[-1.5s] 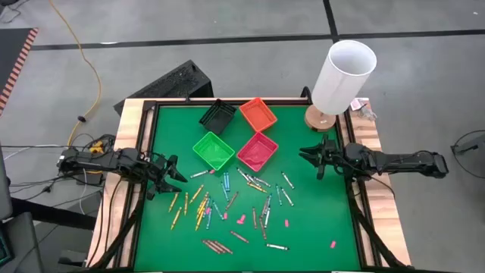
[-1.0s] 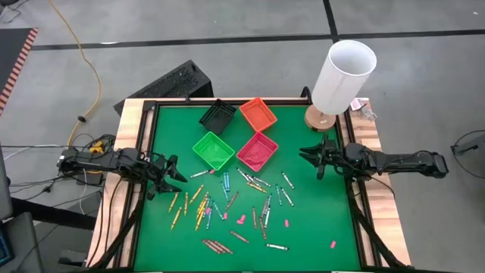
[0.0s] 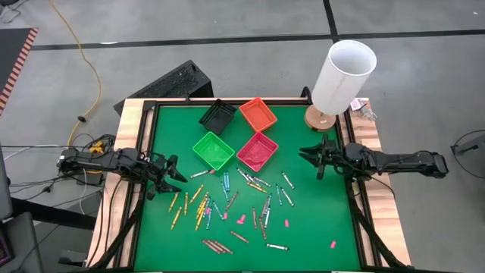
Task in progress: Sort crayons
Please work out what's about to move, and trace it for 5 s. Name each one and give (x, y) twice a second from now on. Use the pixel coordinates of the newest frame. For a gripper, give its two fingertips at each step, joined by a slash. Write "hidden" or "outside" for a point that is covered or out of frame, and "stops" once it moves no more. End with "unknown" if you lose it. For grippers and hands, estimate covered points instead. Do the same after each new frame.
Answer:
robot's left gripper: (186, 183)/(181, 191) (187, 180)/(183, 188) (190, 172)/(187, 178) (186, 146)/(186, 146) (182, 141)/(178, 141) (174, 131)/(170, 133) (178, 130)/(178, 132) stops
robot's right gripper: (297, 156)/(298, 151) (297, 156)/(298, 151) (297, 156)/(298, 151) (296, 155)/(297, 154) (299, 145)/(299, 144) (302, 156)/(305, 154) (295, 178)/(298, 174) (289, 184)/(293, 179) (287, 182)/(293, 176) (290, 180)/(291, 178) (285, 177)/(286, 177)

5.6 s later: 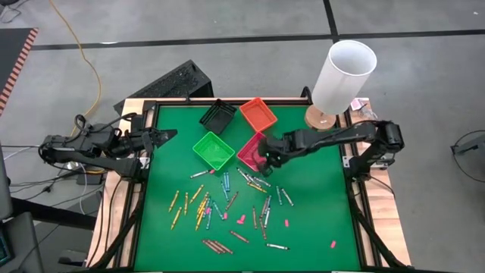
robot's left gripper: (178, 130)/(178, 132) (177, 128)/(177, 129) (175, 125)/(176, 126) (174, 123)/(176, 124) (172, 120)/(174, 120) (171, 119)/(173, 119) (171, 119)/(174, 120) (171, 120)/(174, 121) (172, 122)/(174, 122) (175, 131)/(178, 131) (175, 135)/(178, 134)
robot's right gripper: (267, 159)/(267, 159) (251, 126)/(251, 126) (236, 115)/(236, 115) (220, 114)/(220, 114) (219, 119)/(219, 119) (219, 117)/(222, 115) (228, 121)/(231, 117) (271, 130)/(275, 125) (297, 164)/(302, 160) (294, 190)/(298, 186) (288, 196)/(295, 190)

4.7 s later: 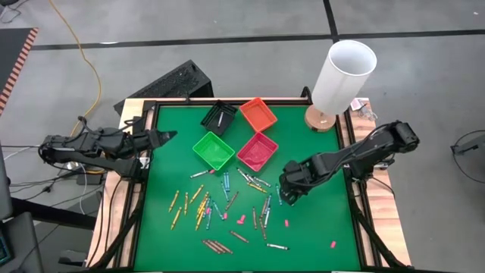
robot's right gripper: (293, 192)/(298, 187) (287, 198)/(293, 191) (287, 201)/(292, 196) (290, 200)/(291, 200) (286, 194)/(286, 194) (268, 173)/(268, 173) (243, 135)/(243, 134) (232, 117)/(233, 117) (217, 116)/(217, 116) (219, 119)/(219, 119) (219, 120)/(222, 118)

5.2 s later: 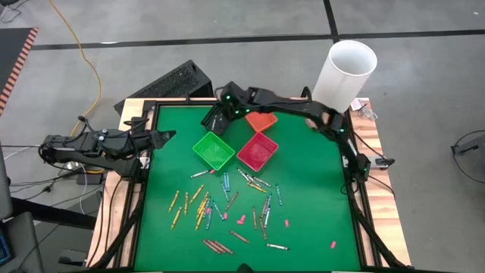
white-wrapped black crayon: (199, 174) (199, 174) (199, 174) (199, 174) hidden hidden hidden (201, 157) (201, 137) (200, 121) (200, 118)
robot's left gripper: (173, 131)/(176, 131) (179, 150)/(184, 154) (186, 166)/(191, 173) (191, 167)/(195, 176) (195, 173)/(197, 181) (195, 180)/(196, 181) (200, 180)/(200, 181) (206, 162)/(206, 163) (202, 127)/(202, 127) stops
robot's right gripper: (223, 118)/(226, 116) (254, 135)/(255, 130) (272, 153)/(273, 147) (274, 155)/(275, 149) (274, 155)/(275, 149) (274, 159)/(275, 153) (270, 159)/(271, 153) (262, 137)/(263, 131) (234, 125)/(236, 118) (206, 126)/(208, 115) (195, 127)/(197, 117)

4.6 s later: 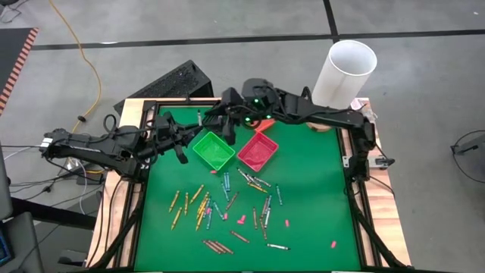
white-wrapped black crayon: (199, 118) (200, 118) (200, 118) hidden hidden hidden hidden (224, 121) stops
robot's left gripper: (202, 125)/(202, 126) (203, 125)/(203, 125) (203, 124)/(203, 125) (202, 121)/(203, 124) (198, 120)/(204, 127) (197, 120)/(203, 126) (197, 120)/(203, 126) (197, 120)/(203, 126) (198, 130)/(203, 137) (215, 155)/(217, 163) (214, 155)/(216, 162)
robot's right gripper: (202, 126)/(204, 115) (193, 129)/(195, 118) (195, 123)/(195, 120) (197, 116)/(197, 116) (206, 94)/(206, 94) (211, 106)/(211, 106) (218, 113)/(218, 113) (218, 113)/(221, 111) (241, 101)/(244, 97) (286, 127)/(289, 122) (272, 165)/(275, 160)

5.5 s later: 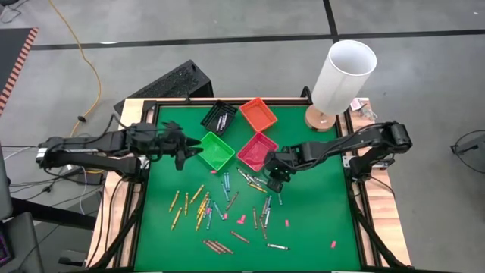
white-wrapped black crayon: (262, 181) (262, 181) (262, 181) (262, 181) (262, 180) hidden hidden (219, 113) (219, 117) stops
robot's right gripper: (269, 177)/(272, 173) (265, 185)/(266, 180) (264, 186)/(266, 181) (267, 183)/(267, 183) (263, 180)/(263, 180) (243, 155)/(243, 155) (228, 124)/(228, 124) (218, 115)/(218, 115) (221, 118)/(223, 116) (226, 117)/(229, 114) (273, 146)/(275, 142)

